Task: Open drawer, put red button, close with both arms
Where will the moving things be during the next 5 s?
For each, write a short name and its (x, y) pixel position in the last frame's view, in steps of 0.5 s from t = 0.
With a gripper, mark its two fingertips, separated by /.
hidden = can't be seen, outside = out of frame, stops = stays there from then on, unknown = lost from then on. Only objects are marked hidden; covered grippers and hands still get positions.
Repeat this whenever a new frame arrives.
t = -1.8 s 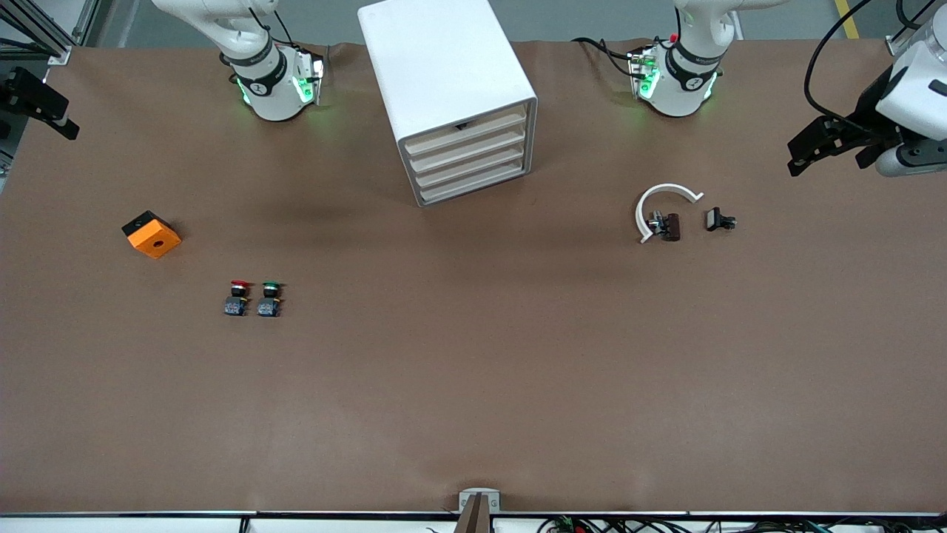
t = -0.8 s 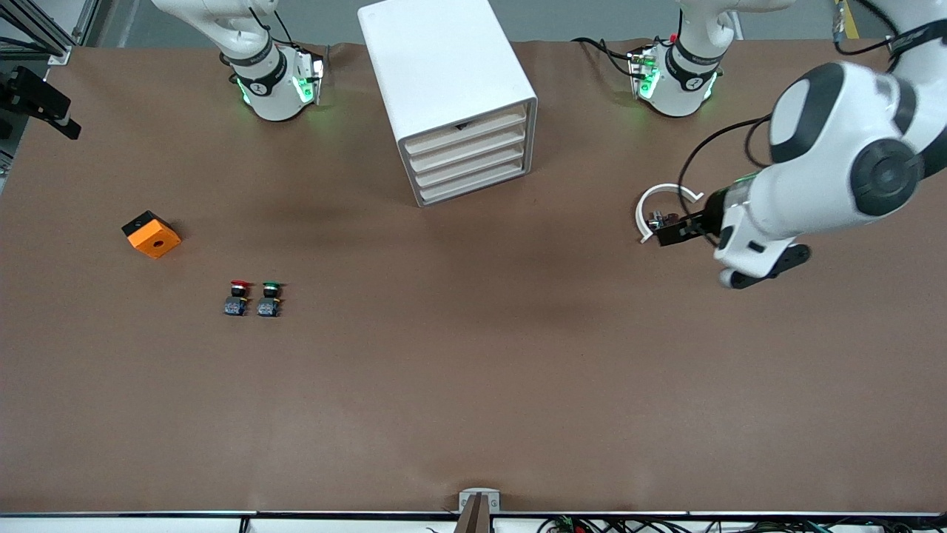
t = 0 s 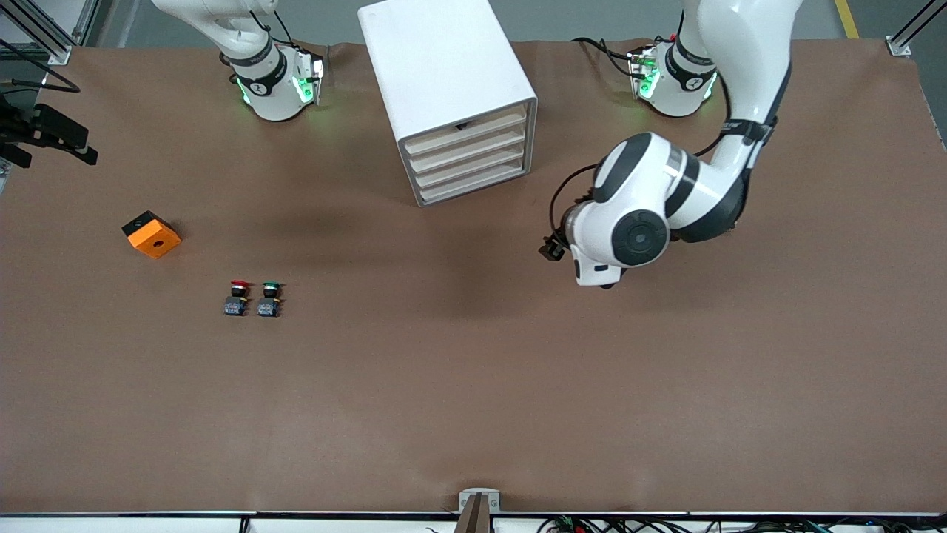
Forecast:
red push button: (237, 298) (237, 298) (237, 298) (237, 298) (237, 298) (237, 298) (237, 298) (236, 298) (234, 298) (231, 295) (233, 274)
white cabinet drawer: (453, 110) (453, 110) (453, 110) (453, 110) (453, 110) (453, 110) (453, 110) (455, 114) (462, 131) (469, 149) (473, 158)
robot's left gripper: (548, 239)/(577, 205) (521, 231)/(534, 192) (503, 226)/(507, 186) (489, 218)/(487, 182) (471, 196)/(466, 164) (465, 174)/(462, 149) (463, 162)/(461, 145) (462, 154)/(461, 150) (471, 173)/(471, 168) (480, 193)/(480, 189) (482, 211)/(480, 200)
robot's right gripper: (31, 164)/(93, 161) (59, 200)/(115, 197) (85, 235)/(137, 233) (123, 260)/(169, 264) (174, 281)/(213, 286) (217, 291)/(254, 296) (213, 294)/(249, 300) (215, 299)/(250, 305) (214, 303)/(248, 307) (218, 305)/(233, 307) (211, 287)/(227, 291)

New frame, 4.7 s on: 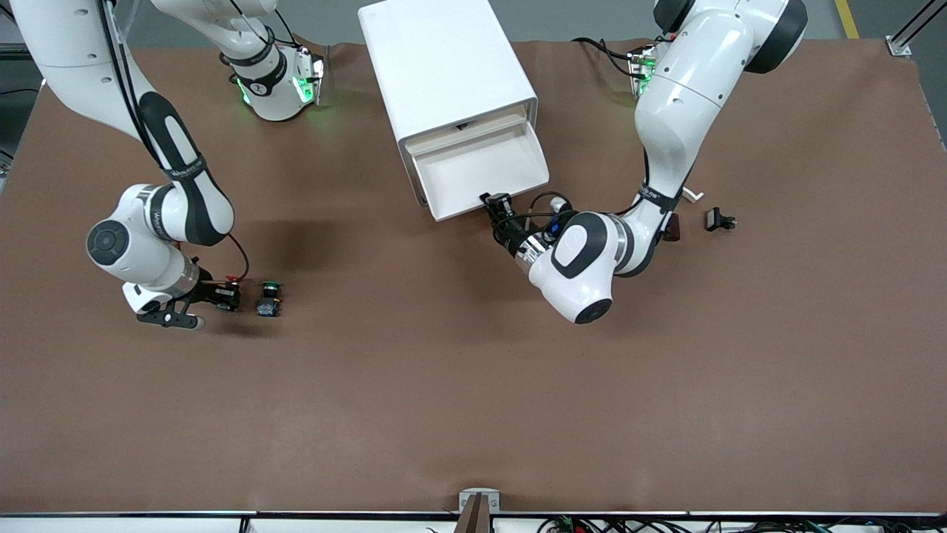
red push button: (228, 293) (237, 258) (318, 205) (403, 168) (458, 159) (481, 170) (479, 176) stops
robot's left gripper: (482, 200)/(482, 196) (487, 229)/(483, 206) (517, 273)/(514, 234) (577, 292)/(581, 246) (605, 294)/(618, 248) (627, 305)/(645, 260) (635, 308)/(667, 273) (642, 311)/(679, 279) (628, 318)/(666, 288) (565, 308)/(605, 286) (523, 279)/(563, 266)
robot's right gripper: (216, 301)/(232, 303) (224, 265)/(241, 272) (306, 210)/(322, 221) (381, 171)/(396, 183) (443, 162)/(458, 173) (464, 172)/(478, 182) (462, 177)/(477, 188) (460, 176)/(478, 190) (449, 172)/(484, 196) (373, 199)/(415, 223) (188, 228)/(240, 243)

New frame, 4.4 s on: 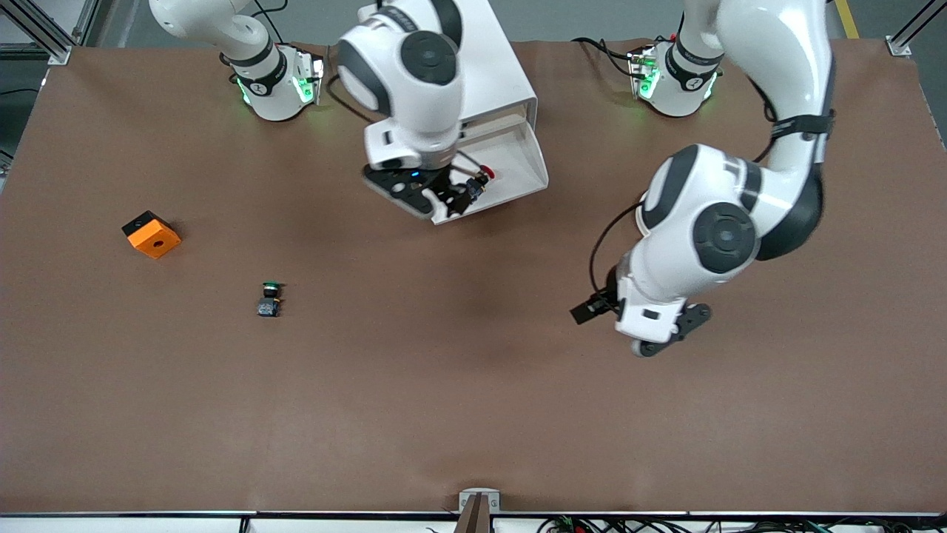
red push button: (476, 184) (475, 182) (473, 180) (471, 178) hidden hidden (460, 144) stops
white cabinet drawer: (473, 160) (473, 158) (472, 156) (471, 154) (458, 122) (455, 114) stops
robot's left gripper: (579, 313)/(619, 289) (535, 290)/(576, 275) (500, 245)/(540, 237) (477, 213)/(516, 205) (459, 186)/(497, 180) (451, 164)/(490, 157) (453, 170)/(491, 161) (492, 241)/(529, 223) (580, 312)/(616, 288) (683, 326)/(728, 307) (759, 283)/(816, 273)
robot's right gripper: (405, 191)/(444, 215) (245, 220)/(295, 238) (82, 238)/(136, 246) (35, 229)/(96, 236) (39, 224)/(101, 230) (35, 206)/(92, 211) (38, 176)/(95, 181) (45, 169)/(102, 172) (41, 168)/(99, 171) (38, 161)/(98, 164) (37, 157)/(97, 160)

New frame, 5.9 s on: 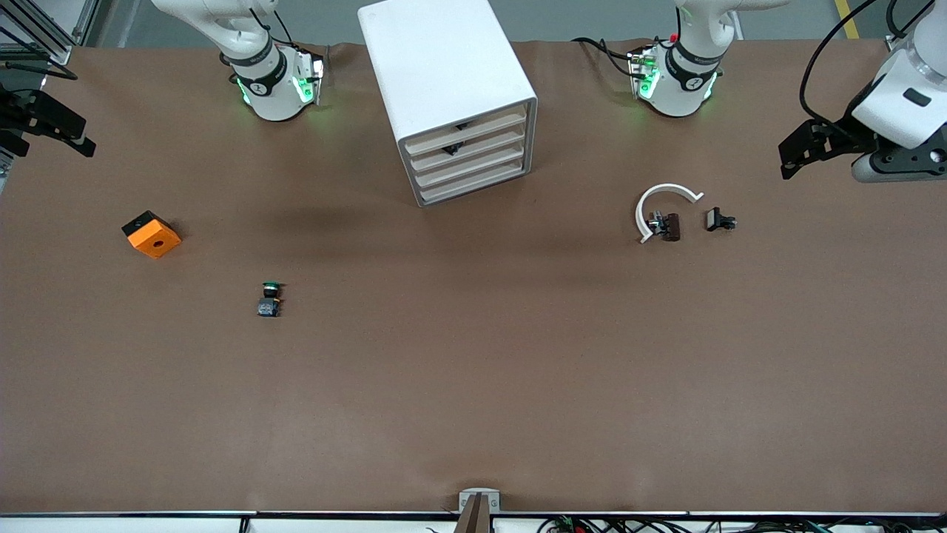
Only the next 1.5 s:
robot's left gripper: (785, 175)/(850, 172) (783, 167)/(846, 167) (782, 159)/(846, 159) (796, 159)/(859, 159)

